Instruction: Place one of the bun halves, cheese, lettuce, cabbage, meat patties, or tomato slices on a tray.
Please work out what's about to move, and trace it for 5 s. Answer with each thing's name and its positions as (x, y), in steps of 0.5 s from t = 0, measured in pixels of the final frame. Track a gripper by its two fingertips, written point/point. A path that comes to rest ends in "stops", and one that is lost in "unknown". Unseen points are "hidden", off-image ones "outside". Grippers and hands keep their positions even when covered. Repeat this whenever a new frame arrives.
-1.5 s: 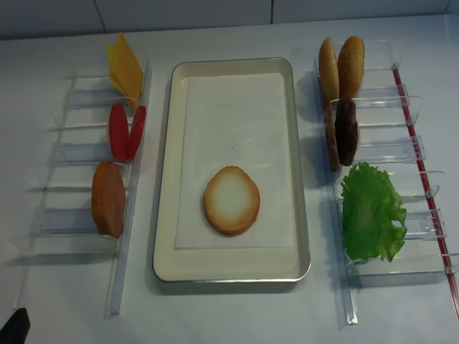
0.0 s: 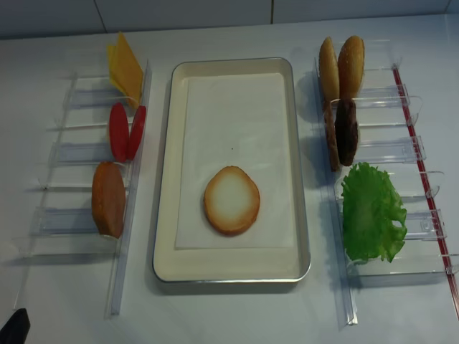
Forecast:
right gripper: outside outside outside (377, 247)/(379, 239) (363, 237)/(364, 226) (349, 226)/(347, 213) (346, 219)/(344, 206) (354, 215)/(351, 203) (360, 212)/(356, 201) (361, 210)/(358, 201) (362, 205)/(360, 199)

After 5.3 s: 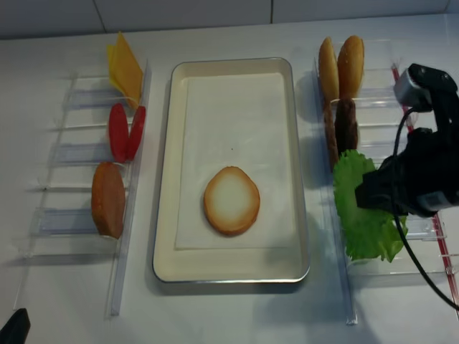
round green lettuce leaf: (359, 199) (344, 192) (280, 183) (231, 180) (210, 179) (212, 186) (216, 194) (221, 198) (227, 197) (231, 196) (227, 197)
right gripper: (359, 199)/(356, 193) (340, 190)/(338, 183) (275, 176)/(273, 170) (224, 168)/(221, 161) (200, 164)/(197, 158) (202, 171)/(200, 165) (208, 179)/(205, 173) (213, 182)/(210, 177) (219, 182)/(216, 177) (222, 179)/(218, 174) (217, 179)/(214, 174)

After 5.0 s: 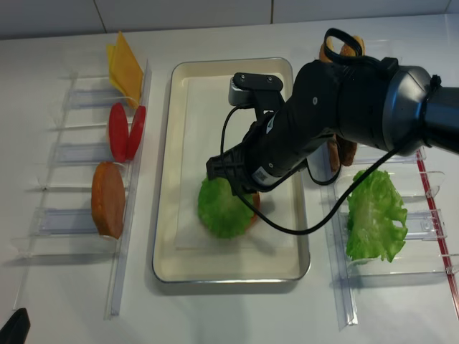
right gripper: (217, 179)/(214, 174) (222, 190)/(216, 175) (228, 190)/(221, 171) (236, 173)/(227, 157) (263, 149)/(252, 134) (296, 129)/(285, 114) (375, 234)/(372, 224) (432, 318)/(436, 312) (435, 340)/(439, 335) outside outside

